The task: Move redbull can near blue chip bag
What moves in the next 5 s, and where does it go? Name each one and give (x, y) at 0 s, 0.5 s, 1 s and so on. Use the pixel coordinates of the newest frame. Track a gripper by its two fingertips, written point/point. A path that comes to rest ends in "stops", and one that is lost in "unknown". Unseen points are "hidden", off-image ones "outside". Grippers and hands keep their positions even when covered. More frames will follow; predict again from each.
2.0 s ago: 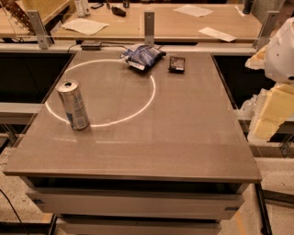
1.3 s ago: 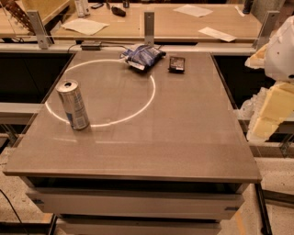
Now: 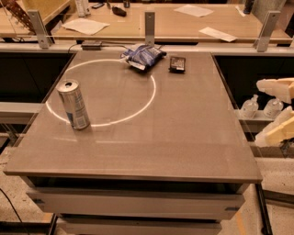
robot gripper with yellow fingers: (258, 85)/(258, 142) (247, 78)/(251, 131) (239, 73)/(247, 129) (230, 76)/(226, 135) (208, 99)/(184, 152) (192, 111)/(167, 167) (174, 110)/(149, 173) (169, 108)/(141, 170) (158, 105)/(118, 161) (147, 95)/(100, 143) (134, 89)/(88, 131)

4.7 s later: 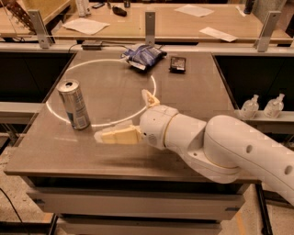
silver redbull can: (73, 105) (73, 105) (73, 105) (73, 105) (73, 105) (78, 102) (95, 93) (117, 83) (129, 77) (131, 73) (135, 65)
robot gripper with yellow fingers: (144, 92)/(96, 137) (129, 87)/(84, 128) (111, 82)/(71, 124) (91, 80)/(58, 125) (77, 94)/(56, 127) (76, 105)/(64, 123) (96, 98)/(83, 111) (120, 89)/(106, 98) (133, 84)/(118, 92) (135, 80)/(120, 88) (139, 72)/(124, 78)

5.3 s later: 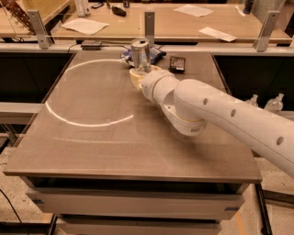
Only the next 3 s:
silver redbull can: (141, 59) (150, 58) (153, 59) (153, 59) (153, 60) (152, 60) (150, 60)
robot gripper with yellow fingers: (147, 66)/(131, 71) (156, 65)/(141, 69) (159, 66)/(143, 70) (159, 66)/(143, 70) (160, 66)/(142, 70) (161, 65)/(139, 70) (165, 66)/(136, 73)

